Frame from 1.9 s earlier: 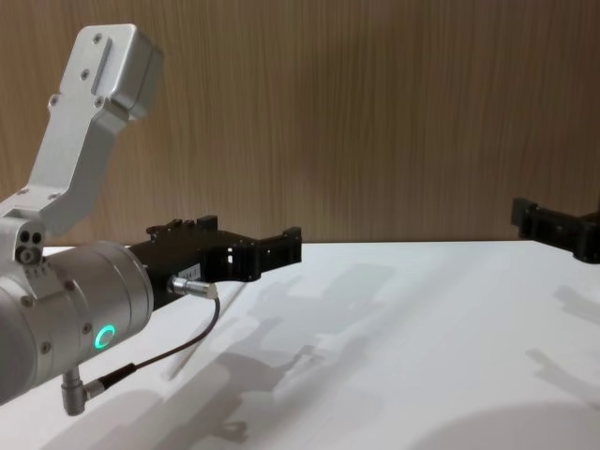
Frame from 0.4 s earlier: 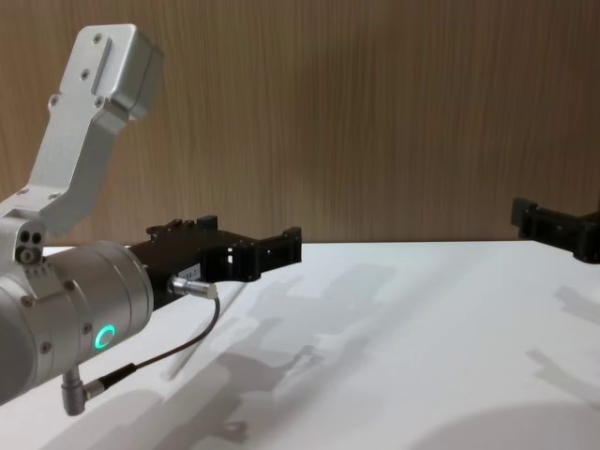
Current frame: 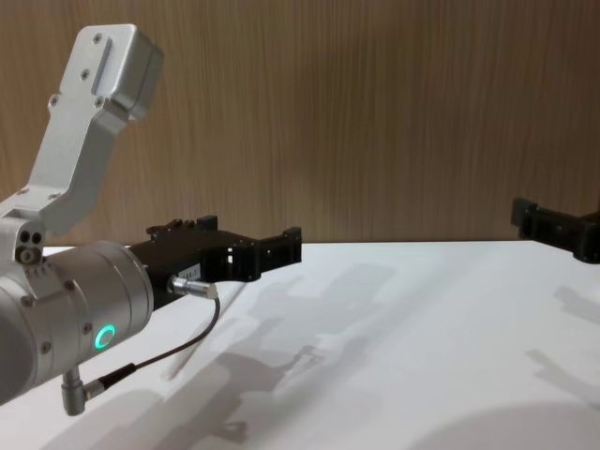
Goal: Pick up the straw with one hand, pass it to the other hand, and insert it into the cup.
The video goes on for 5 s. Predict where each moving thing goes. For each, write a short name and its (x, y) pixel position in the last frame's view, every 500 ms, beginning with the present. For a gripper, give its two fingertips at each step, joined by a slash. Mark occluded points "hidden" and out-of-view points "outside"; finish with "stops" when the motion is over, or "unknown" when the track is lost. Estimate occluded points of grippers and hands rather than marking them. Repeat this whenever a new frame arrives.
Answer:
left gripper: (211, 224)/(295, 237) (211, 224)/(295, 237) (190, 242)/(275, 253) (165, 267)/(251, 271) (147, 293)/(234, 290) (144, 314)/(230, 311) (142, 324)/(230, 325) (142, 330)/(231, 331) (143, 334)/(233, 336) (147, 336)/(237, 338) (148, 339)/(238, 341)

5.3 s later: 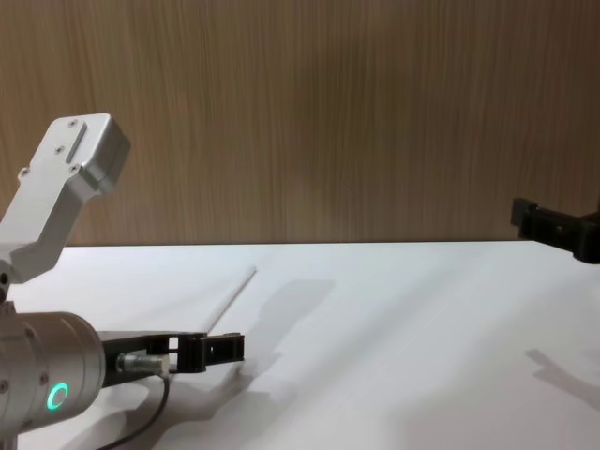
left gripper: (148, 340)/(238, 342) (147, 340)/(237, 344) (146, 338)/(235, 342) (145, 337)/(234, 340) (146, 335)/(234, 338) (158, 330)/(247, 334) (166, 327)/(255, 332) (164, 331)/(248, 336) (166, 330)/(245, 339) (178, 333)/(229, 340) (183, 334)/(223, 339)

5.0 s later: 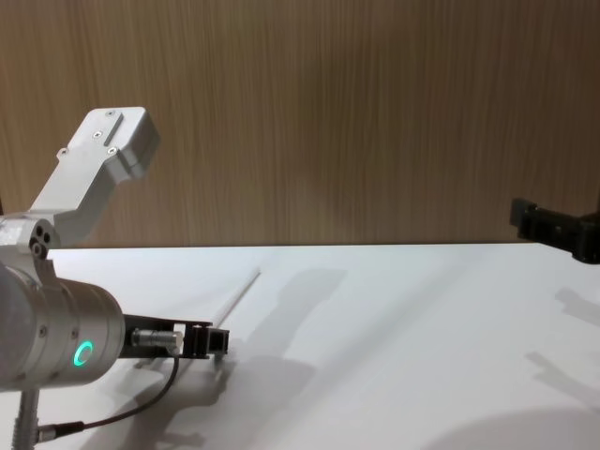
white straw: (213, 325) (213, 325) (213, 325) (212, 325) (211, 325) (211, 325) (211, 324) (212, 324) (219, 310) (238, 276) (270, 210)
left gripper: (183, 334)/(223, 339) (187, 334)/(219, 339) (191, 335)/(216, 338) (196, 335)/(212, 338) (199, 336)/(209, 337) (201, 336)/(209, 337) (203, 336)/(209, 337) (203, 336)/(209, 337) (207, 325)/(213, 326) (217, 297)/(224, 299) (235, 233)/(242, 235)

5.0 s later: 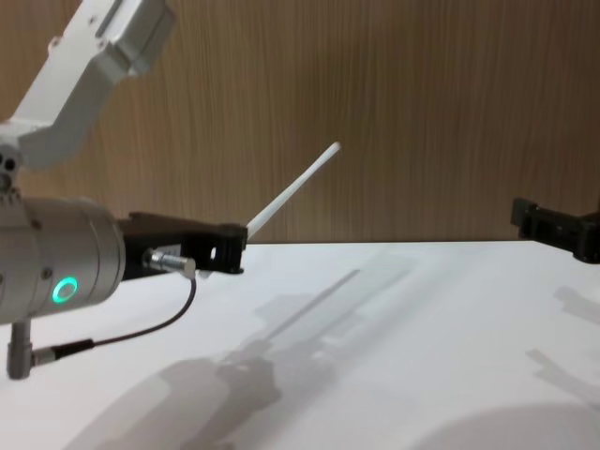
white straw: (270, 210) (327, 163) (371, 138) (388, 128) (391, 126) stops
left gripper: (235, 233)/(242, 235) (285, 188)/(292, 192) (324, 165)/(331, 169) (339, 156)/(346, 160) (342, 155)/(349, 159) stops
right gripper: (517, 210)/(598, 201) (517, 210)/(598, 201) (517, 210)/(598, 201) (518, 199)/(598, 192) (528, 121)/(598, 124) (535, 54)/(598, 75) (524, 42)/(591, 100) (479, 53)/(540, 131) (412, 62)/(466, 152) (390, 53)/(443, 142) (380, 54)/(432, 139)

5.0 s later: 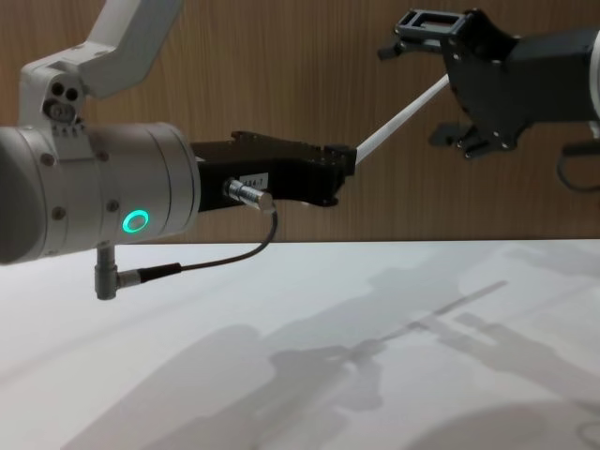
white straw: (394, 125) (394, 125) (394, 125) (396, 127) (402, 130) (408, 130) (425, 118) (456, 90) (510, 52) (552, 25) hidden
left gripper: (344, 154)/(352, 157) (344, 154)/(352, 157) (344, 154)/(352, 157) (344, 154)/(352, 157) (343, 153)/(353, 158) (337, 152)/(362, 161) (328, 149)/(374, 164) (315, 145)/(389, 169) (310, 143)/(395, 171) stops
right gripper: (380, 54)/(432, 139) (384, 73)/(436, 150) (386, 84)/(432, 148) (394, 98)/(422, 136) (406, 110)/(415, 123) (414, 107)/(421, 118) (430, 87)/(437, 96) (461, 42)/(468, 49) outside outside outside

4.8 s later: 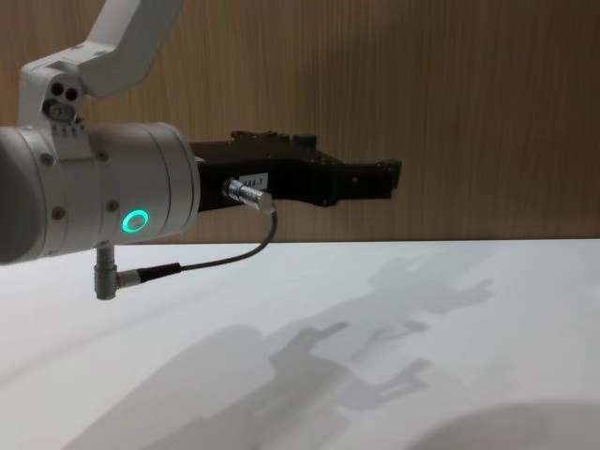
left gripper: (310, 143)/(395, 171) (310, 143)/(395, 171) (310, 143)/(395, 171) (310, 143)/(395, 171) (310, 143)/(395, 171) (310, 143)/(395, 171) (310, 143)/(395, 171) (310, 143)/(395, 171) (310, 143)/(395, 171) (312, 142)/(397, 168) (313, 122)/(400, 146)

